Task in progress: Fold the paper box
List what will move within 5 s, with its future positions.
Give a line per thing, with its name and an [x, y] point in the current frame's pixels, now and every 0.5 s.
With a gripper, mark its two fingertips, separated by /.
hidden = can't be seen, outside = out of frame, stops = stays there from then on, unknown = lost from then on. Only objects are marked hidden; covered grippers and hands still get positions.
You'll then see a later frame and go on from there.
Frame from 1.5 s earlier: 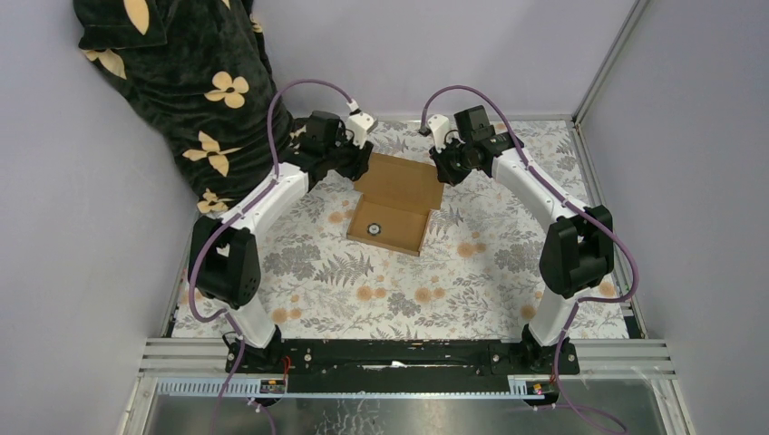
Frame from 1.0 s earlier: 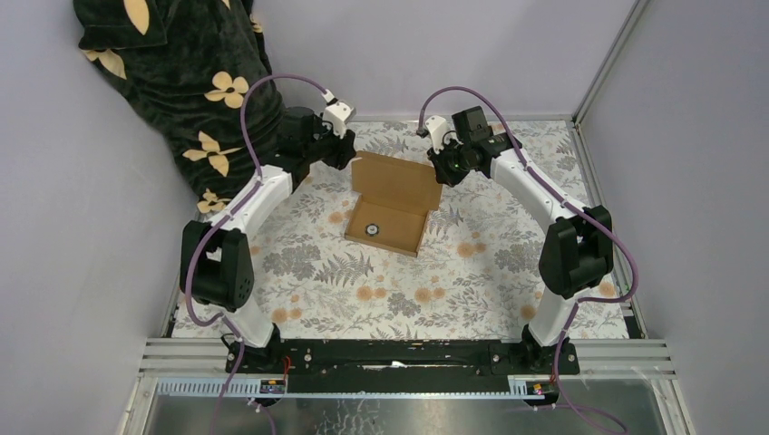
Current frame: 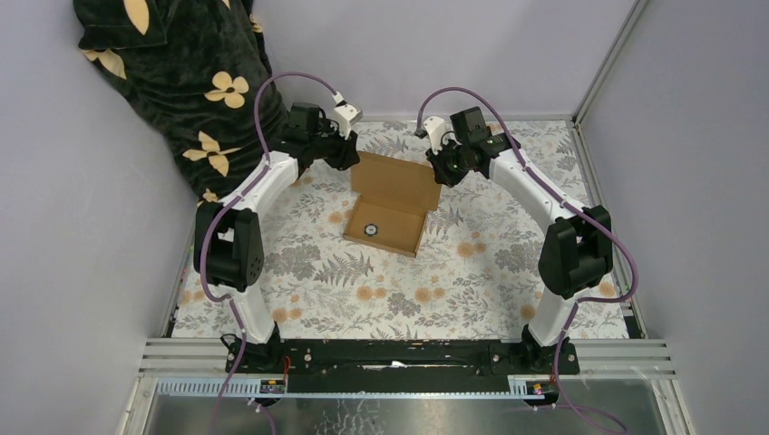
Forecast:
robot's left gripper: [351, 152]/[358, 157] [352, 153]/[356, 156] [352, 156]/[355, 159] [354, 157]/[356, 159] [358, 158]/[358, 159] [359, 158]/[359, 158] [360, 159]/[360, 159] [357, 162]/[357, 162] [360, 171]/[360, 171] [362, 177]/[362, 177] [362, 177]/[362, 177]

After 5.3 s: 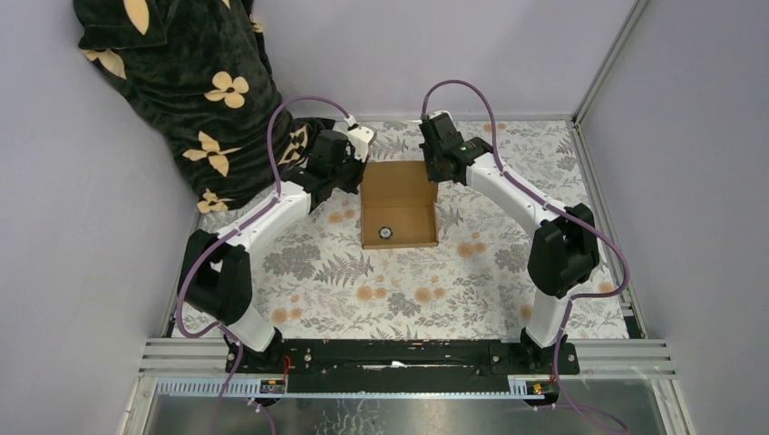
brown cardboard box: [399, 204] [402, 206] [405, 208] [406, 209] [406, 209] [405, 207] [408, 212] [410, 218] [412, 222] [411, 223] [399, 218]
robot's left gripper: [363, 178]/[363, 178] [366, 179]/[366, 179] [371, 183]/[371, 183] [372, 184]/[372, 184] [374, 186]/[374, 186] [374, 192]/[374, 192] [373, 205]/[373, 205] [375, 229]/[375, 229] [377, 234]/[377, 234] [377, 239]/[377, 239] [388, 244]/[392, 246]
robot's right gripper: [436, 175]/[436, 175] [437, 176]/[437, 176] [442, 180]/[442, 180] [441, 181]/[442, 181] [442, 185]/[442, 185] [441, 192]/[441, 192] [441, 201]/[441, 201] [444, 223]/[444, 223] [445, 235]/[445, 235] [444, 238]/[445, 238] [427, 242]/[428, 242]

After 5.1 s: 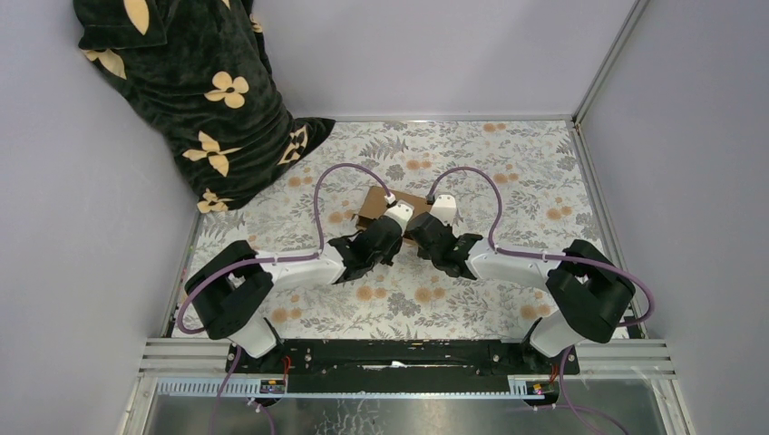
robot's left gripper: [390, 243]/[393, 245] [401, 250]/[404, 252] [399, 217]/[403, 219] [395, 221]/[398, 222] [397, 226]/[399, 227] [399, 226]/[401, 227] [397, 226]/[399, 227] [376, 215]/[376, 215] [374, 221]/[374, 221] [369, 228]/[370, 228] [376, 234]/[381, 236]
robot's right gripper: [426, 242]/[427, 242] [426, 243]/[427, 243] [427, 243]/[428, 243] [427, 244]/[430, 244] [417, 248]/[432, 246] [424, 230]/[441, 230] [419, 227]/[435, 225] [420, 225]/[425, 224] [419, 232]/[424, 231] [424, 233]/[435, 232] [441, 247]/[458, 244]

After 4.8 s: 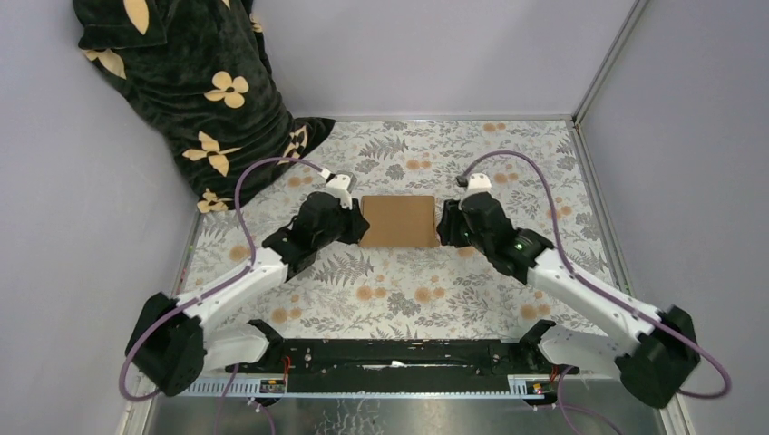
robot's left gripper: [366, 224]/[371, 225] [369, 266]/[391, 275] [364, 273]/[388, 278] [358, 248]/[386, 247] [347, 210]/[352, 208] [350, 217]/[354, 216] [350, 219]/[354, 217] [350, 223]/[354, 221] [349, 233]/[354, 231] [353, 231]/[359, 229] [338, 231]/[357, 223]
robot's right gripper: [438, 228]/[453, 226] [437, 277]/[463, 274] [436, 280]/[463, 277] [440, 265]/[455, 264] [431, 227]/[441, 227] [436, 222]/[447, 221] [437, 228]/[445, 227] [436, 229]/[446, 229] [444, 229]/[453, 228] [439, 228]/[449, 228] [434, 223]/[465, 223]

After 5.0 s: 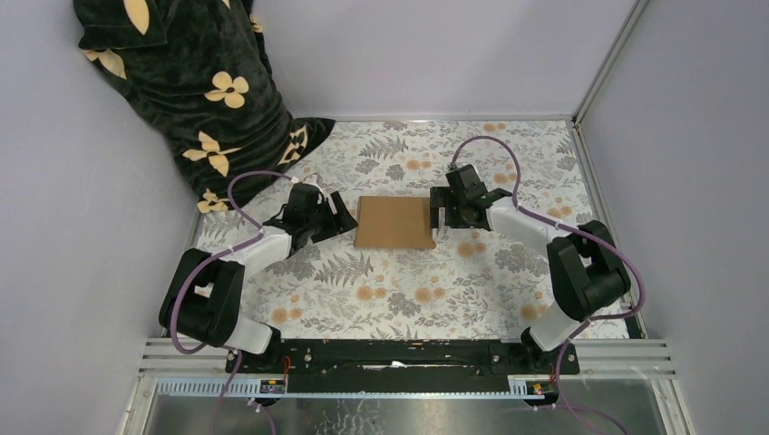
robot's left gripper: [337, 231]/[358, 222] [343, 237]/[365, 228] [353, 229]/[373, 222] [355, 230]/[374, 223] [356, 232]/[375, 225] [357, 232]/[376, 225] stops
robot's right gripper: [434, 223]/[465, 223] [416, 227]/[441, 230] stops

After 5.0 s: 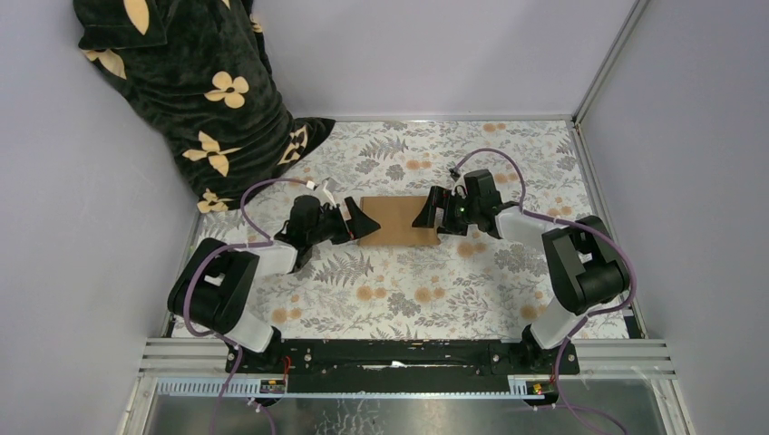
brown cardboard box: [399, 221] [400, 219] [401, 221] [403, 231] [404, 239] stops
robot's left gripper: [362, 229]/[381, 223] [361, 225]/[380, 220] [361, 225]/[380, 220] [363, 220]/[381, 215] [364, 223]/[382, 218] [363, 239]/[381, 234] [363, 234]/[382, 230] [353, 222]/[375, 221] [361, 215]/[361, 215] [355, 193]/[377, 199] [364, 202]/[375, 201]
robot's right gripper: [413, 224]/[436, 229] [415, 218]/[438, 222] [418, 215]/[441, 219] [423, 222]/[445, 228] [425, 226]/[447, 232] [428, 238]/[449, 245] [428, 238]/[450, 245] [443, 229]/[466, 230] [465, 224]/[471, 223] [441, 206]/[473, 201] [432, 195]/[461, 195]

